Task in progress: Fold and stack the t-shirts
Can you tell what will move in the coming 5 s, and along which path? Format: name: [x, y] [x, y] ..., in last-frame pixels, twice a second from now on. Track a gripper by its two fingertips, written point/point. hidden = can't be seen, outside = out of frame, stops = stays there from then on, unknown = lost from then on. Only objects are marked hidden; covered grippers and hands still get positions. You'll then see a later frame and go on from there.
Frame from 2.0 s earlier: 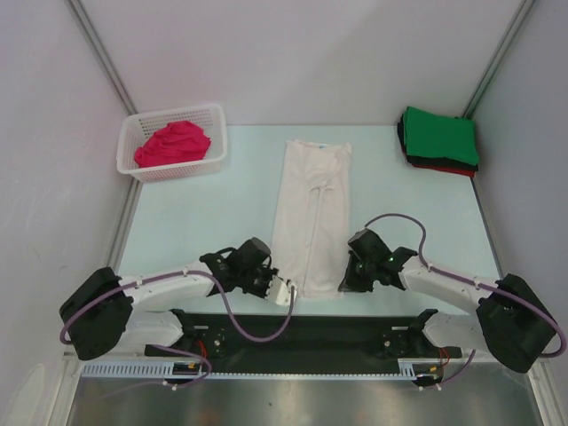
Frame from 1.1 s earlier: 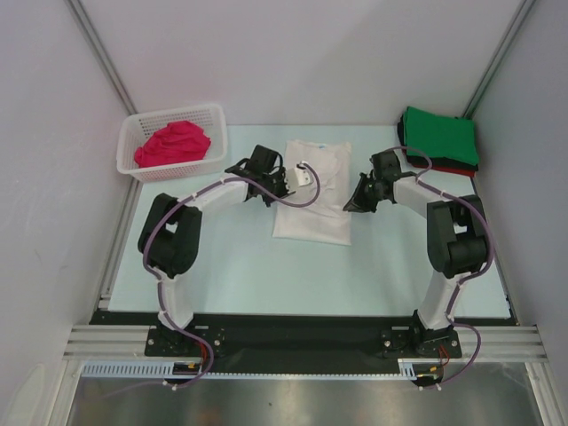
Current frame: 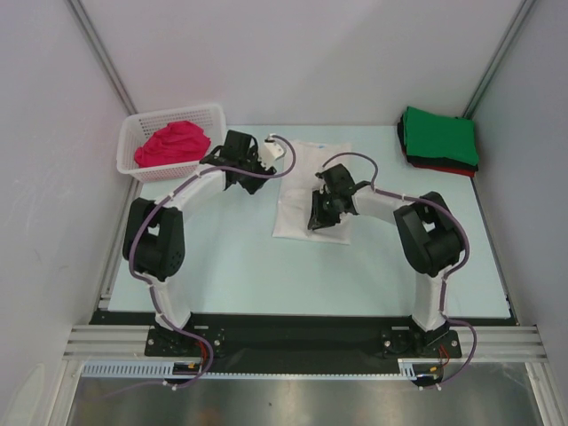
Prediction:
white t-shirt: [314, 193] [314, 193] [314, 193] [314, 193] [314, 192] [314, 192] [314, 192] [313, 194] [305, 227] [297, 234] [300, 219]
robot's left gripper: [253, 175]/[262, 186] [249, 184]/[258, 196] [257, 190]/[265, 201] [285, 188]/[289, 195] [276, 185]/[282, 192] [269, 193]/[274, 204] [270, 223]/[272, 238] [275, 233]/[275, 233] [257, 262]/[257, 262] [253, 233]/[253, 233] [264, 191]/[264, 191]
robot's right gripper: [310, 227]/[313, 227] [313, 200]/[317, 200] [329, 172]/[335, 172] [344, 195]/[350, 196] [346, 195]/[352, 196] [349, 204]/[362, 207] [342, 239]/[354, 242] [344, 243]/[344, 243] [345, 273]/[345, 273] [337, 242]/[337, 242] [340, 205]/[340, 205]

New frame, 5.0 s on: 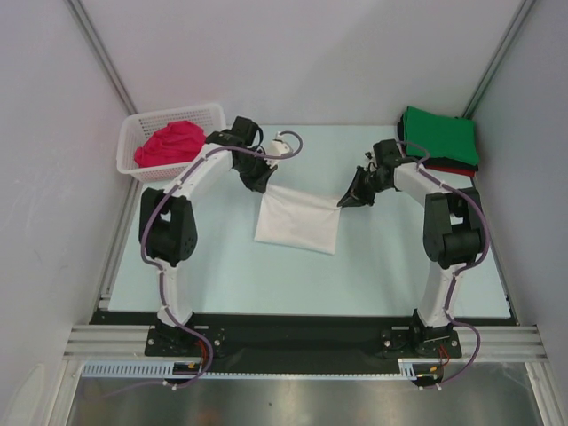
white t-shirt: [300, 219] [301, 214] [301, 214] [310, 206] [333, 184] [370, 156] [401, 136] [410, 125] [423, 121] [430, 123] [437, 126]
robot's left gripper: [264, 191]/[264, 191] [266, 177]/[272, 183] [256, 187]/[264, 195] [246, 197]/[255, 205] [228, 192]/[238, 198] [223, 195]/[233, 202] [218, 195]/[228, 202] [216, 195]/[226, 202] [215, 194]/[225, 202] [212, 195]/[221, 203] [208, 197]/[218, 204]
robot's right gripper: [340, 205]/[340, 205] [343, 192]/[351, 198] [335, 203]/[352, 211] [329, 212]/[333, 215] [344, 186]/[344, 186] [388, 137]/[388, 137] [416, 113]/[416, 113] [424, 99]/[424, 99] [442, 95]/[442, 95] [460, 99]/[460, 99] [469, 110]/[469, 110]

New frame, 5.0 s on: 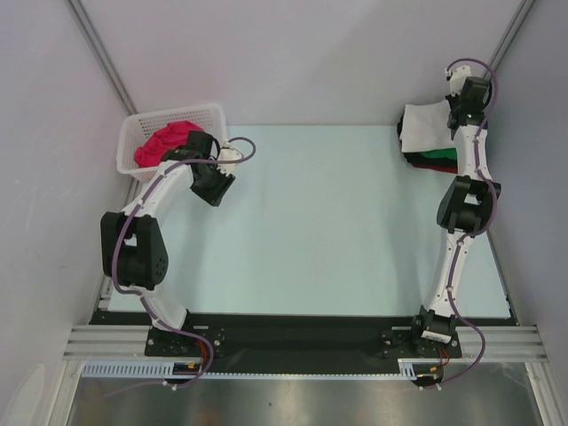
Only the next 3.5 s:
robot's left gripper: [208, 197]/[218, 204] [209, 197]/[219, 204] [210, 198]/[220, 206] [207, 201]/[217, 210] [201, 201]/[222, 218] [202, 212]/[225, 228] [200, 208]/[224, 222] [200, 209]/[224, 223]
robot's right gripper: [469, 110]/[469, 110] [464, 116]/[494, 109] [438, 122]/[467, 116] [418, 141]/[445, 135] [427, 122]/[460, 127] [390, 196]/[417, 204] [391, 216]/[416, 226] [391, 217]/[416, 228]

